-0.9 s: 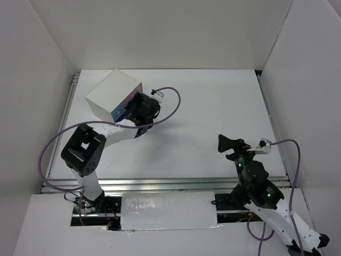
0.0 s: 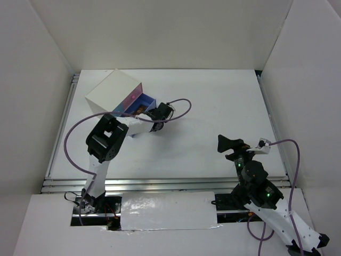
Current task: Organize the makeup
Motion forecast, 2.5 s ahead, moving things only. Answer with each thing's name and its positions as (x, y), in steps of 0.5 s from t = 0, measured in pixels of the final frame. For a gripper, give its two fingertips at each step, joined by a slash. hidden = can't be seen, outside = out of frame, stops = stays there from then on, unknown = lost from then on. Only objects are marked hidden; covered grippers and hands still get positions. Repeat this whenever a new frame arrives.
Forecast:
white organizer box with colored drawers: (114, 97) (110, 96) (107, 94) stops
wide blue drawer: (136, 111) (131, 109) (123, 107) (120, 106) stops
robot's left gripper: (147, 121)/(147, 121) (139, 116)/(139, 116) (130, 114)/(130, 114) (121, 108)/(121, 108) (143, 107)/(150, 110) (95, 120)/(117, 114)
robot's right gripper: (220, 134)/(232, 140) (219, 134)/(232, 140) (219, 134)/(232, 140) (219, 134)/(232, 140) (219, 134)/(232, 140) (220, 120)/(237, 125)

